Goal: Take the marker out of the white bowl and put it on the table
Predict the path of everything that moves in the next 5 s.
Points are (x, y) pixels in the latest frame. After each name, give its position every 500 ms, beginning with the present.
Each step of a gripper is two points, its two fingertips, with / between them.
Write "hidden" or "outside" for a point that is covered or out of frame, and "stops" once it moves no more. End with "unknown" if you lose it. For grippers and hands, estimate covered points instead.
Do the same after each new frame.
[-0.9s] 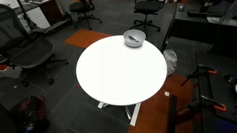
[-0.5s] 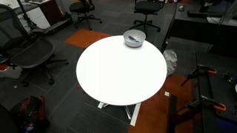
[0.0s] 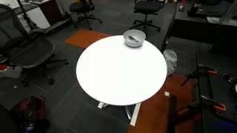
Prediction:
gripper: (187, 0)/(192, 12) (170, 4)/(170, 13) (162, 11)/(158, 18) (156, 15)/(151, 22) (151, 21)/(145, 27) (146, 26)/(139, 31) (141, 27)/(134, 32) (139, 29)/(132, 34) (137, 33)/(130, 37) (136, 35)/(129, 40) (134, 38)/(129, 41)

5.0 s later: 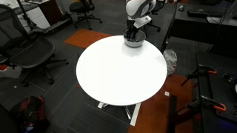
marker with teal cap: (134, 39) (134, 39) (134, 37) (133, 33) (132, 31) (129, 35) (129, 41) (128, 47) (126, 53) (128, 57) (128, 57)
gripper: (134, 38)/(129, 41) (132, 39)/(131, 40) (130, 36)/(129, 37) (129, 28)/(127, 29) (128, 27)/(126, 28) (125, 31)/(122, 32) (125, 36)/(123, 37) (126, 43)/(124, 44) (125, 47)/(123, 48) (127, 46)/(119, 49) (127, 42)/(116, 46)

